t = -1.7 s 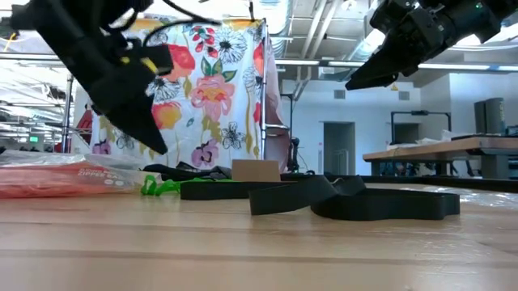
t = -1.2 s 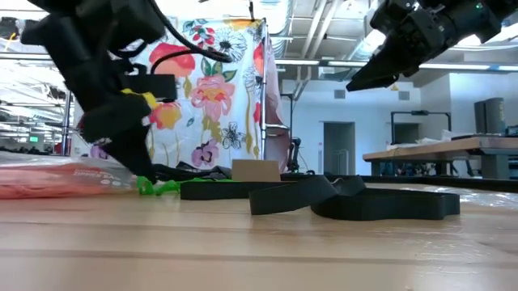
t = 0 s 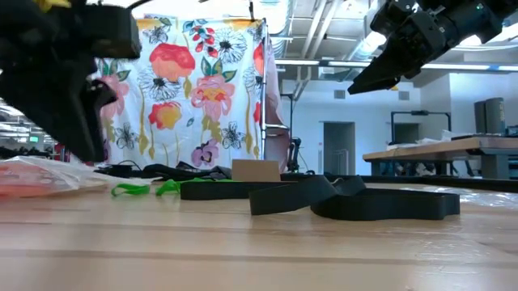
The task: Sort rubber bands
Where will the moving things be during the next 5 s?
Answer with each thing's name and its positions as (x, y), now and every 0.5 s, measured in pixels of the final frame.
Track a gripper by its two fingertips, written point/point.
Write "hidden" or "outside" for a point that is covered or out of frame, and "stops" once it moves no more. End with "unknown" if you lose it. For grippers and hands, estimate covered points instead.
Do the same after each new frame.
clear plastic zip bag: (453, 195) (453, 195) (453, 195) (453, 195) (453, 195) (453, 195) (449, 181) (418, 124) (360, 71) (312, 71) (409, 61)
wide black rubber band: (355, 200) (355, 200) (355, 200) (355, 200) (355, 200) (355, 200) (350, 200) (343, 200) stops
robot's left gripper: (102, 157)/(92, 156) (29, 194)/(8, 192) (108, 98)/(99, 94) (248, 70)/(247, 69) (264, 65)/(263, 63) (259, 58)/(257, 56) (246, 58)/(243, 56) (222, 37)/(220, 35) outside outside outside
robot's right gripper: (352, 83)/(348, 90) (352, 82)/(348, 90) (354, 85)/(349, 92) (418, 134)/(413, 143) (422, 133)/(403, 138) (404, 183)/(392, 183) (406, 190)/(405, 190) (406, 82)/(406, 82) outside outside outside

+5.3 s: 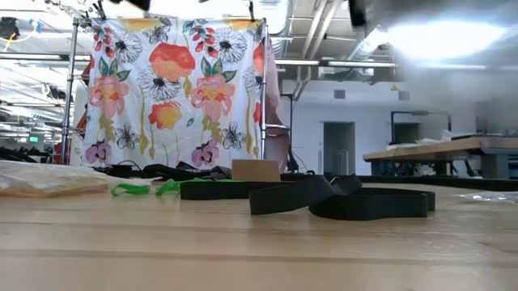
clear plastic zip bag: (445, 61) (328, 136) (321, 140) (322, 139) (322, 138) (323, 139) (324, 139) (322, 138) (317, 137) (311, 136) (305, 137)
robot's left gripper: outside (303, 45)/(305, 39) (294, 77)/(296, 72) (283, 95)/(284, 91) (283, 94)/(284, 89) (283, 95)/(285, 90) (278, 102)/(281, 96) (279, 104)/(281, 98) (280, 102)/(280, 102) (268, 109)/(268, 109) (272, 99)/(272, 99)
robot's right gripper: outside (314, 92)/(314, 92) (290, 104)/(290, 104) (289, 95)/(289, 95) (289, 94)/(289, 94) stops

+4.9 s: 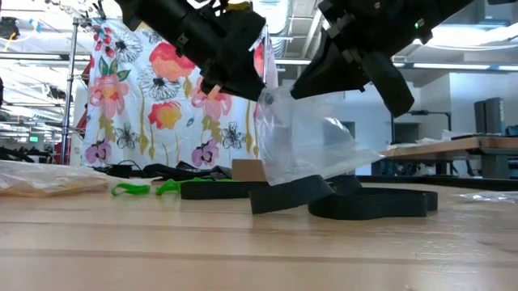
clear plastic zip bag: (308, 137) (296, 134) (263, 142) (262, 173) (268, 182) (270, 181) (273, 181) (282, 169) (294, 114) (286, 93) (274, 100)
wide black rubber band: (343, 200) (343, 200) (343, 200) (343, 200) (342, 199) (337, 198) (331, 197) (331, 196) (340, 196) stops
robot's left gripper: (270, 102)/(270, 102) (275, 84)/(275, 84) (271, 72)/(271, 72) (272, 69)/(272, 69) (263, 93)/(263, 93) (262, 94)/(262, 94) (262, 94)/(262, 94) (260, 82)/(260, 82) (217, 23)/(217, 23) (262, 31)/(262, 31) (291, 48)/(291, 47)
robot's right gripper: (292, 93)/(292, 93) (289, 86)/(289, 77) (330, 21)/(335, 18) (370, 89)/(374, 87) (329, 159)/(325, 147) (300, 180)/(297, 166) (298, 187)/(296, 175) (295, 170)/(295, 169) (319, 88)/(319, 88) (320, 53)/(320, 53) (290, 68)/(290, 68)

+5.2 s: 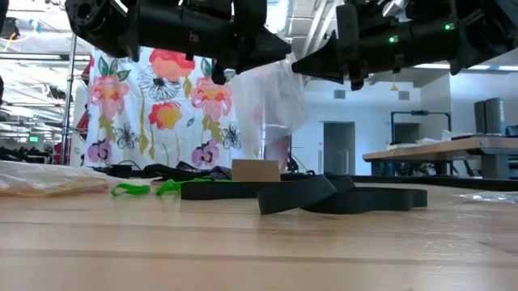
clear plastic zip bag: (270, 105) (283, 101) (273, 101) (276, 102) (279, 103) (280, 106) (275, 110) (282, 116) (288, 126) (301, 141) (304, 137)
robot's left gripper: (286, 54)/(290, 50) (280, 67)/(288, 60) (287, 69)/(295, 62) (282, 63)/(290, 57) (280, 74)/(290, 68) (287, 73)/(288, 73) (293, 75)/(293, 75) (301, 80)/(301, 80) (299, 96)/(299, 96) (298, 103)/(298, 103) (286, 117)/(286, 117)
robot's right gripper: (292, 67)/(292, 67) (295, 67)/(295, 67) (295, 70)/(295, 70) (295, 72)/(295, 72) (295, 72)/(295, 72) (295, 72)/(295, 72) (297, 74)/(303, 75) (294, 73)/(301, 74) (288, 67)/(293, 66) (274, 87)/(279, 82) (284, 81)/(284, 81)

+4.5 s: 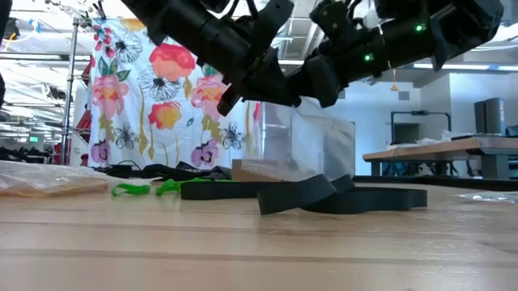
clear plastic zip bag: (301, 141) (304, 137) (306, 134) (304, 136) (304, 136) (308, 138) (314, 141) (317, 145) (322, 147) (320, 146) (317, 143)
green rubber band: (202, 183) (202, 183) (202, 183) (202, 183) (202, 183) (202, 183) (202, 183) (202, 183) (197, 183) (224, 150) (258, 109)
robot's left gripper: (298, 103)/(298, 103) (286, 117)/(286, 117) (278, 109)/(278, 109) (272, 107)/(272, 107) (272, 110)/(273, 110) (277, 105)/(278, 105) (250, 96)/(253, 96) (212, 106)/(212, 110) (199, 182)/(200, 184) (210, 182)/(210, 182) (265, 112)/(265, 112)
robot's right gripper: (274, 87)/(279, 82) (284, 81)/(284, 81) (303, 87)/(303, 87) (300, 96)/(300, 96) (305, 95)/(305, 95) (306, 100)/(306, 100) (307, 103)/(307, 103) (304, 107)/(304, 107) (307, 113)/(307, 113) (308, 114)/(308, 114) (303, 109)/(303, 109)

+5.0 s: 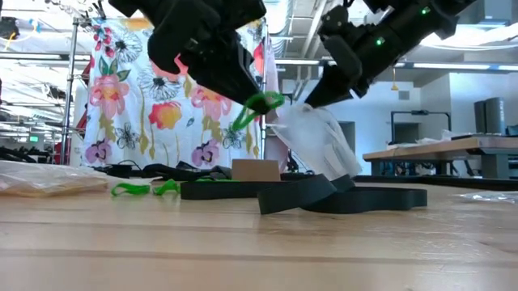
clear plastic zip bag: (317, 143) (297, 137) (277, 130) (270, 126) (284, 126) (293, 125) (283, 126) (269, 128) (280, 119) (305, 74) (331, 78)
green rubber band: (258, 109) (281, 83) (303, 56) (300, 67) (275, 97) (265, 107) (271, 105) (279, 103) (287, 97) (305, 50) (328, 54)
robot's left gripper: (265, 112)/(265, 112) (297, 73)/(297, 73) (315, 43)/(315, 43) (294, 70)/(294, 70) (270, 100)/(270, 100) (275, 93)/(275, 93) (273, 88)/(280, 92) (272, 29)/(279, 35) outside/(262, 8) (229, 3)/(236, 10) (220, 51)/(222, 56)
robot's right gripper: (303, 109)/(303, 109) (284, 84)/(284, 84) (272, 77)/(272, 77) (265, 87)/(265, 87) (263, 81)/(263, 81) (263, 75)/(263, 75) (262, 76)/(262, 76) (268, 94)/(268, 94) (270, 97)/(270, 97) (290, 49)/(290, 49) (305, 42)/(305, 42)

